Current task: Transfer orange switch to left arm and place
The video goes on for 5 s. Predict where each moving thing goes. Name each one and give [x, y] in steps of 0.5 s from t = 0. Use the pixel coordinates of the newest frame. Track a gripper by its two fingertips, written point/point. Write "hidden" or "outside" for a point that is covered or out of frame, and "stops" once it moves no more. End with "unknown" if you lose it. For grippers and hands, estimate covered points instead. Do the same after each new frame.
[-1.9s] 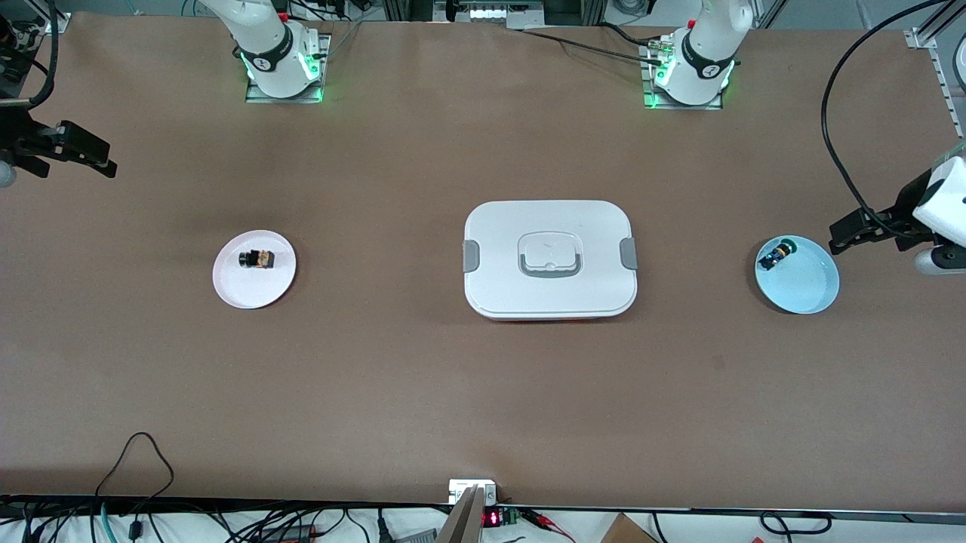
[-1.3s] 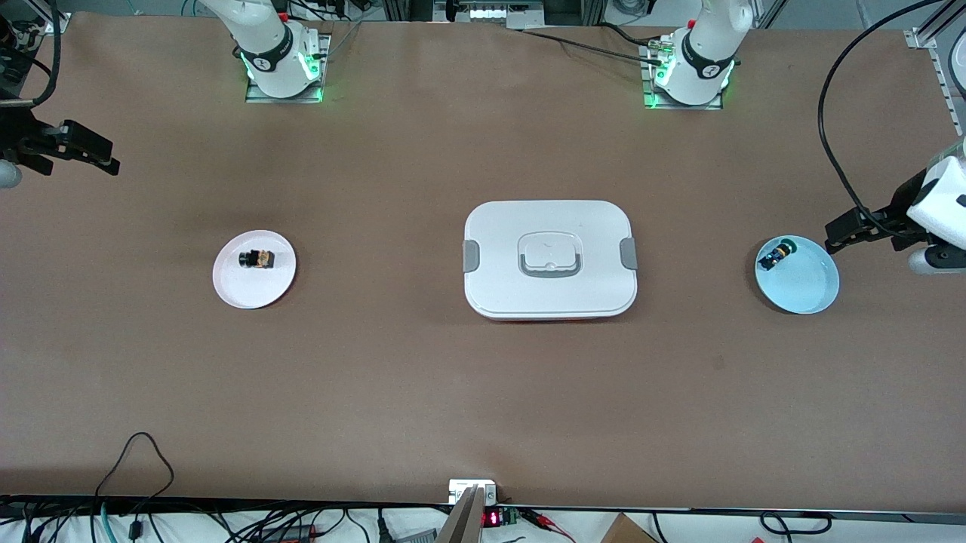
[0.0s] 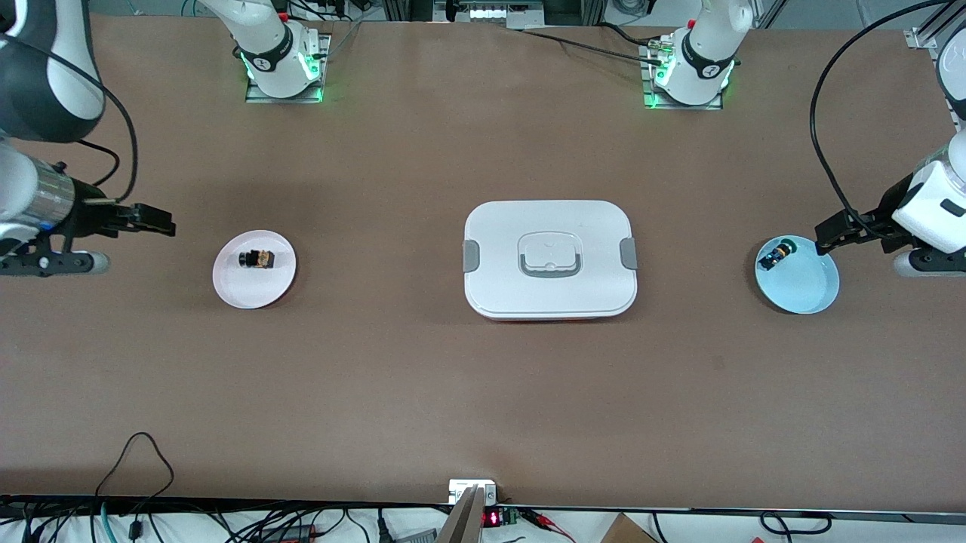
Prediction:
robot's right gripper: [120, 233]/[171, 231] [150, 255]/[200, 252] [182, 260]/[227, 257] [202, 262]/[244, 258] [215, 263]/[256, 258] [223, 260]/[263, 255] [229, 258]/[267, 253] [233, 260]/[271, 255] stops

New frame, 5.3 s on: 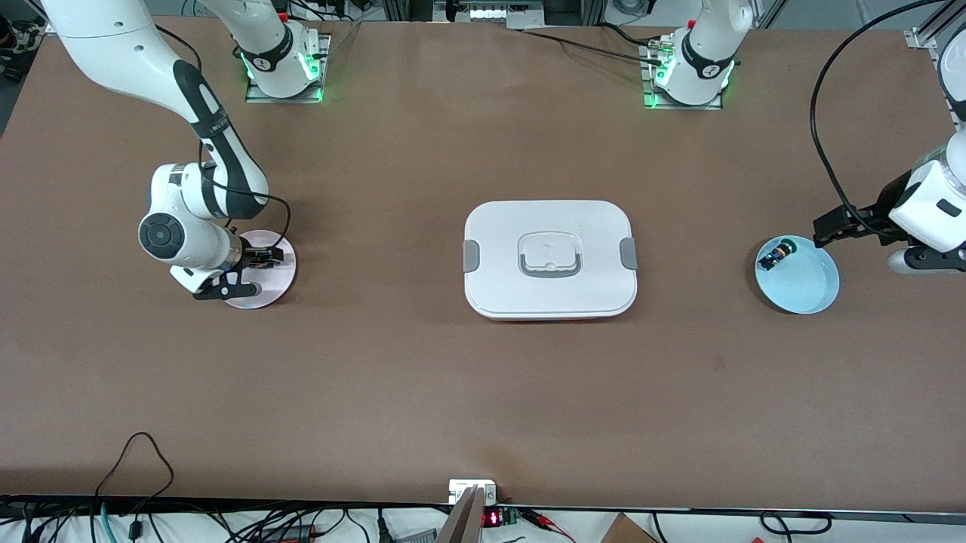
orange and black switch: [257, 259] [257, 259] [257, 259] [256, 259] [249, 259] [235, 256] [223, 250] [225, 244] [266, 229] [310, 208] [358, 206]
robot's left gripper: [817, 242]/[878, 240] [816, 237]/[876, 235] [815, 235]/[875, 233] [816, 233]/[877, 232] [799, 226]/[862, 227] [804, 225]/[867, 226] [786, 212]/[847, 216] [765, 203]/[826, 208] [767, 175]/[806, 180] [750, 161]/[755, 172] [684, 181]/[666, 185]
robot's right gripper: [242, 262]/[275, 260] [245, 263]/[274, 261] [246, 265]/[275, 262] [242, 265]/[272, 261] [234, 266]/[265, 262] [213, 264]/[248, 259] [199, 264]/[235, 255] [196, 263]/[233, 247] [256, 249]/[283, 218] [319, 224]/[333, 180] [392, 217]/[396, 168]

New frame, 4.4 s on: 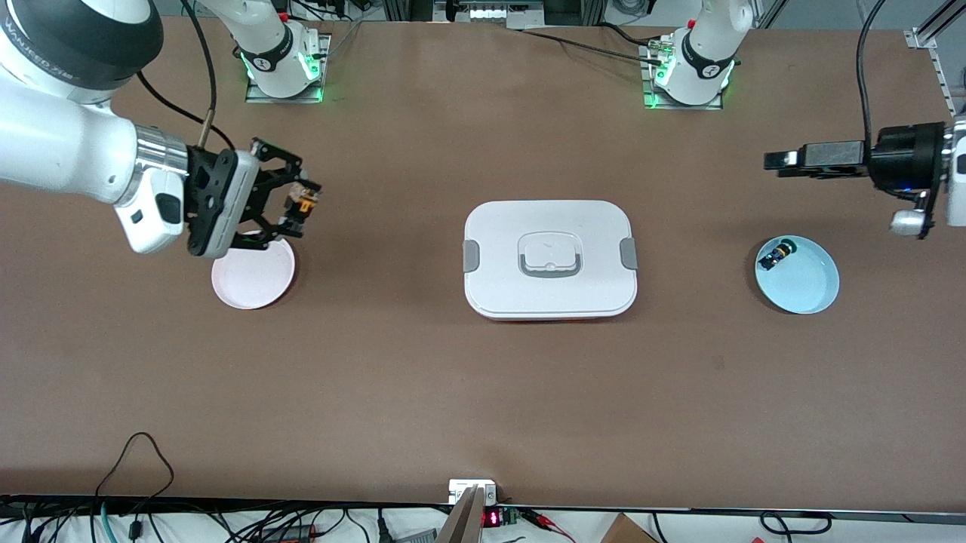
orange and black switch: [299, 208] [347, 207] [395, 205] [443, 204] [466, 201] [472, 201] [472, 200] [472, 199] [472, 199] [487, 203] [514, 211]
robot's left gripper: [764, 161]/[777, 170] [714, 174]/[697, 180] [558, 196]/[549, 196] [497, 210]/[488, 208] [480, 205]/[473, 203] [481, 199]/[473, 198] [472, 198]/[468, 197] [468, 198]/[465, 197] [468, 198]/[465, 197] [470, 200]/[468, 199] [494, 210]/[496, 212]
robot's right gripper: [297, 232]/[315, 190] [379, 215]/[386, 167] [420, 226]/[417, 176] [455, 227]/[451, 176] [485, 217]/[481, 166] [484, 221]/[480, 171] [484, 221]/[481, 171] [483, 221]/[480, 172] [483, 221]/[481, 172] [480, 228]/[476, 164] [470, 236]/[467, 171]

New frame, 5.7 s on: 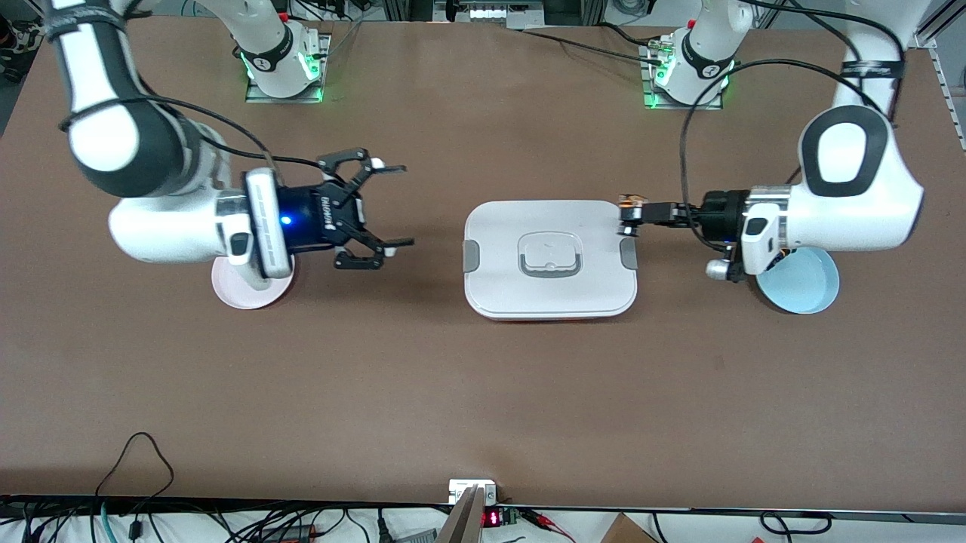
orange and black switch: [629, 216] [722, 221] [792, 244] [812, 272] [816, 284] stops
robot's left gripper: [617, 214]/[626, 216] [714, 218]/[730, 219] [791, 244]/[811, 244] [800, 273]/[819, 272] [806, 285]/[824, 284] [805, 285]/[824, 284] [805, 283]/[824, 283] [801, 284]/[837, 284] [815, 299]/[859, 298] [816, 300]/[867, 302] [802, 264]/[857, 262]
robot's right gripper: [417, 239]/[409, 172] [359, 224]/[348, 162] [297, 238]/[306, 205] [254, 223]/[286, 211] [215, 215]/[259, 210] [167, 222]/[219, 218] [80, 229]/[138, 232] [81, 216]/[139, 216] [78, 208]/[137, 208] [77, 201]/[136, 202] [72, 201]/[132, 201]

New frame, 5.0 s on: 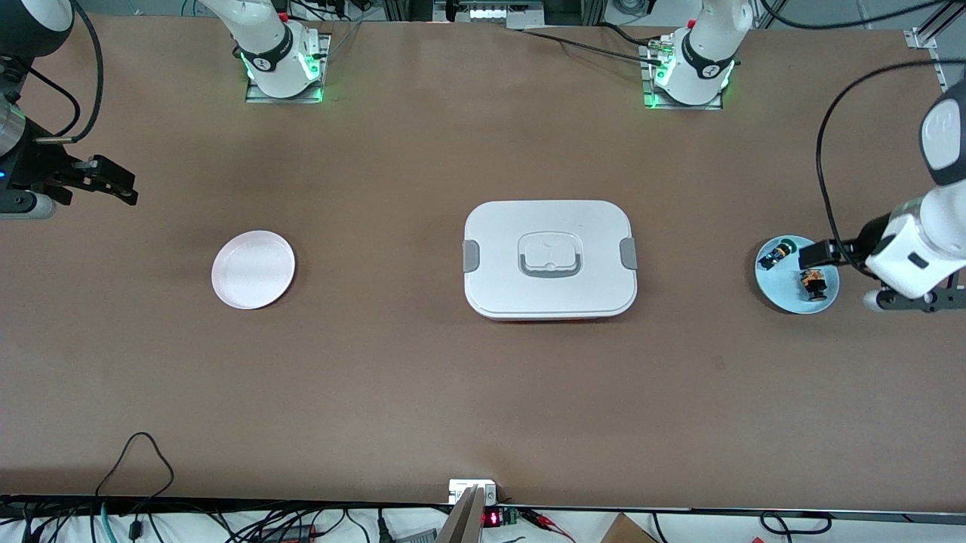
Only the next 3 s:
robot's left gripper: [803, 265]/[858, 264] [808, 222]/[868, 220] [811, 207]/[867, 205] [811, 196]/[868, 194] [810, 191]/[868, 189] [812, 200]/[870, 198] [812, 204]/[871, 202]

